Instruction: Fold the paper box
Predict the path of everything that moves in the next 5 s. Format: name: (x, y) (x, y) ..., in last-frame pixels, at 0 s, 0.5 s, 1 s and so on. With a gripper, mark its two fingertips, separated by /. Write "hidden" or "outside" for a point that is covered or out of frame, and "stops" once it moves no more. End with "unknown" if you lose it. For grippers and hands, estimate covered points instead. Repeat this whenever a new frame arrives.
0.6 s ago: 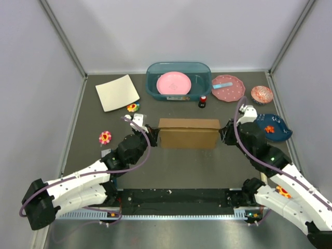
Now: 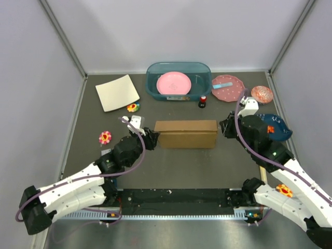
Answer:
brown cardboard box: (187, 134) (188, 136) (189, 137) (190, 138) (190, 138) (191, 138) (190, 138) (190, 138) (190, 139) (189, 143) (183, 152)
robot's left gripper: (154, 131)/(158, 132) (150, 136)/(156, 137) (143, 126)/(150, 126) (146, 120)/(153, 120) (157, 112)/(160, 112) (161, 126)/(162, 126) (160, 125)/(162, 125) (159, 125)/(162, 125) (151, 125)/(160, 124) (156, 135)/(159, 135) (148, 147)/(154, 149)
robot's right gripper: (221, 121)/(224, 121) (220, 121)/(223, 121) (220, 123)/(220, 123) (219, 129)/(219, 129) (219, 128)/(219, 128) (219, 128)/(219, 128) (217, 132)/(217, 132) (215, 131)/(218, 131) (218, 130)/(227, 131) (217, 138)/(222, 138) (210, 150)/(220, 149)

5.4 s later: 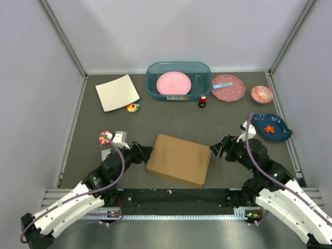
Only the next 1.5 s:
brown cardboard box: (179, 161) (179, 161) (182, 147) (182, 140)
robot's left gripper: (142, 146)/(152, 146) (148, 154)/(159, 153) (155, 146)/(160, 145) (154, 137)/(162, 136)
robot's right gripper: (211, 147)/(223, 148) (201, 159)/(212, 161) (204, 140)/(209, 141) (202, 130)/(210, 133)

